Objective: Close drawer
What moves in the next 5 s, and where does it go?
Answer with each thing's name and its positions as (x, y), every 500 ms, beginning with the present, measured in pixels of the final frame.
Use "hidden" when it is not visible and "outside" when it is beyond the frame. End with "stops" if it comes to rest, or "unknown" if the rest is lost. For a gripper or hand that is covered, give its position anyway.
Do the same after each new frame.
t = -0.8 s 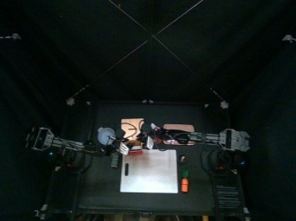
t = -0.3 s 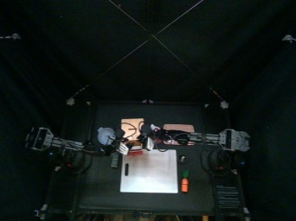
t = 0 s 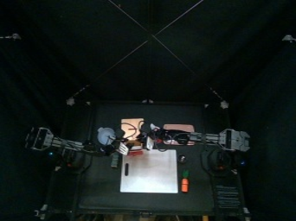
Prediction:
wooden drawer with red front: (134, 147) (134, 147) (134, 147) (134, 147) (134, 146) (134, 146) (134, 145) (134, 143) (134, 141) (133, 138) (133, 136)
robot's left gripper: (130, 142) (126, 148) (124, 158) (126, 161) (130, 161) (130, 156) (130, 155) (131, 152) (131, 149) (131, 147) (131, 142)
robot's right gripper: (140, 139) (137, 134) (134, 132) (133, 131) (134, 130) (134, 131) (133, 118) stops

